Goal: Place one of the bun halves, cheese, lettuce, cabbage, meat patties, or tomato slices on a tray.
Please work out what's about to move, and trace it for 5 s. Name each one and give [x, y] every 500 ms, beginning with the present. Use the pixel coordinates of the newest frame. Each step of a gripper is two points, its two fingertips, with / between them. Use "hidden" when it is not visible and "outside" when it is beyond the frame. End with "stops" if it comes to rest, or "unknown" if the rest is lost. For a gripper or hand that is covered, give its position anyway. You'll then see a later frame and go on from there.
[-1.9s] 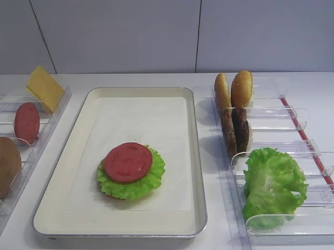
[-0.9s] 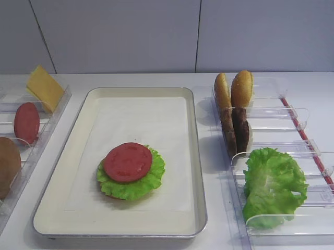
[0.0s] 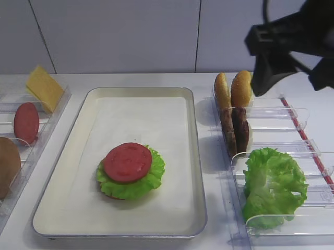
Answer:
robot's right gripper: [264, 90]/[305, 84] [211, 96]/[248, 92] [201, 109]/[235, 105] [199, 119]/[231, 113] [198, 118]/[230, 115] [193, 115]/[225, 113] [197, 115]/[230, 112] [196, 119]/[228, 117] [196, 129]/[227, 126] [213, 127]/[227, 125] [219, 125]/[227, 124]

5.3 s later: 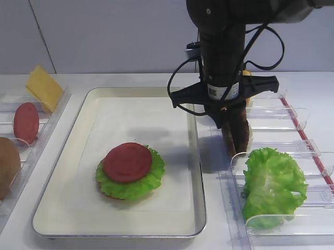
brown meat patty: [228, 132] [225, 122] [222, 112] [195, 114] [153, 123] [114, 120] [119, 128] [124, 137] [129, 146] [128, 150] [125, 153]
robot's right gripper: [219, 126]/[226, 125] [218, 121]/[225, 120] [216, 109]/[224, 108] [203, 79]/[212, 78] [153, 110]/[161, 111] [120, 103]/[127, 106] [146, 97]/[148, 104] [144, 118]/[148, 123] [137, 133]/[141, 139] [135, 138]/[139, 143] [134, 139]/[138, 144]

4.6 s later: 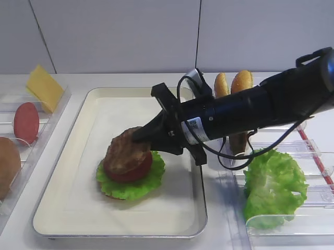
brown meat patty: [128, 151] [124, 154] [124, 157] [125, 158] [127, 159] [129, 159] [132, 159] [131, 160] [129, 162] stops
robot's right gripper: [135, 138]/[139, 143] [131, 141]/[135, 146] [130, 147]/[134, 152] [129, 145]/[135, 153] [134, 137]/[142, 148] [135, 139]/[143, 151] [138, 143]/[148, 153] [140, 148]/[152, 156] [141, 154]/[154, 160] [143, 156]/[156, 161] [143, 132]/[157, 137]

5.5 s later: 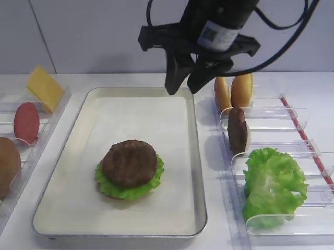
robot's right gripper: [171, 91]/[187, 90] [210, 59]/[229, 56] [309, 96]/[331, 89] outside outside stops

